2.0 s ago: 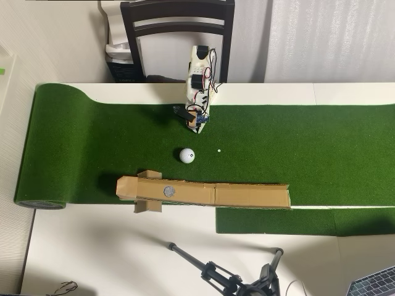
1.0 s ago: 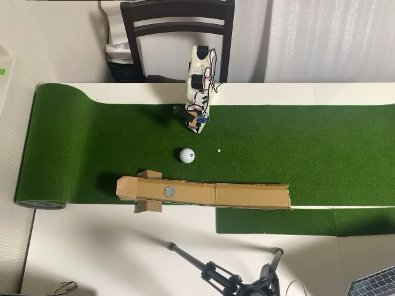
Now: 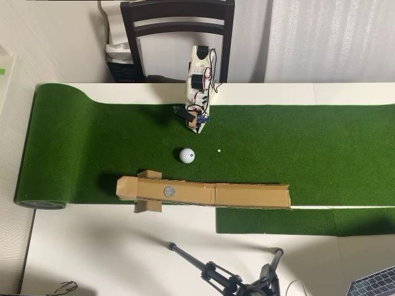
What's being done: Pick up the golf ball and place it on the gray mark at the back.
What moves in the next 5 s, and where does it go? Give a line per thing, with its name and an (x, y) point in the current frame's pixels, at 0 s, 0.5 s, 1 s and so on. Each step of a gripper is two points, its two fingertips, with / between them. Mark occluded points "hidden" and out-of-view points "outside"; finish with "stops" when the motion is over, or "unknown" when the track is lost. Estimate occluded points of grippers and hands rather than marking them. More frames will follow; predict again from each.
gripper: (197, 133)/(197, 133) (197, 133)/(197, 133) (197, 133)/(197, 133) (197, 133)/(197, 133) (197, 133)/(197, 133) (197, 133)/(197, 133) (197, 134)/(189, 133) (197, 133)/(187, 131) (199, 130)/(188, 128) (193, 144)/(175, 140) (192, 153)/(171, 148)

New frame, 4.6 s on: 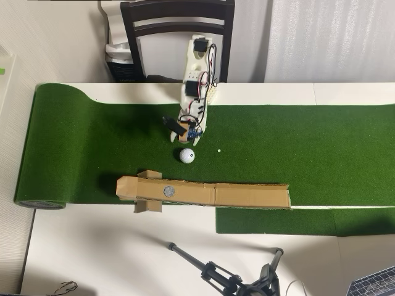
gripper: (192, 147)/(174, 143) (192, 154)/(169, 150) (198, 156)/(175, 153) (198, 158)/(176, 155) (198, 156)/(176, 154) (197, 160)/(175, 157) (198, 159)/(176, 156) (198, 159)/(176, 156) (197, 163)/(178, 159) stops

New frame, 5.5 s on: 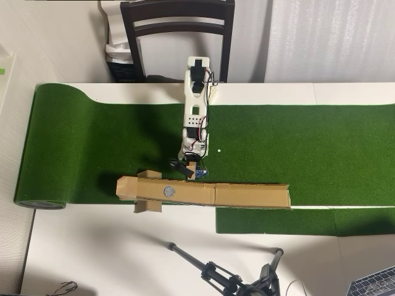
white golf ball: hidden hidden hidden (170, 179) (171, 184) (170, 186) (170, 187) (169, 188) (169, 189) (188, 191) (274, 196)
gripper: (197, 161)/(183, 160) (193, 175)/(178, 173) (183, 177)/(167, 174) (177, 188)/(160, 185) (177, 193)/(161, 190) (176, 195)/(161, 192) (176, 197)/(160, 193) (175, 198)/(159, 194) (175, 198)/(159, 194) (175, 197)/(152, 192) (175, 197)/(152, 192)

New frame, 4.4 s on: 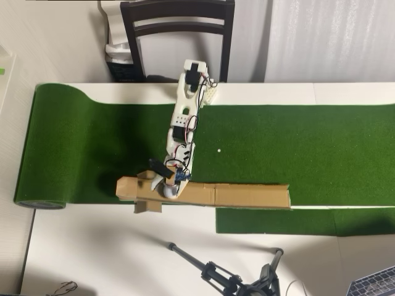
white golf ball: (171, 191) (257, 195) (343, 200) (394, 202) hidden hidden hidden hidden hidden hidden hidden
gripper: (175, 197)/(153, 193) (175, 197)/(152, 192) (177, 191)/(154, 186) (181, 173)/(157, 169) (186, 138)/(161, 133) (187, 125)/(163, 119) (192, 136)/(171, 132) (198, 134)/(180, 132) (198, 133)/(198, 133) stops

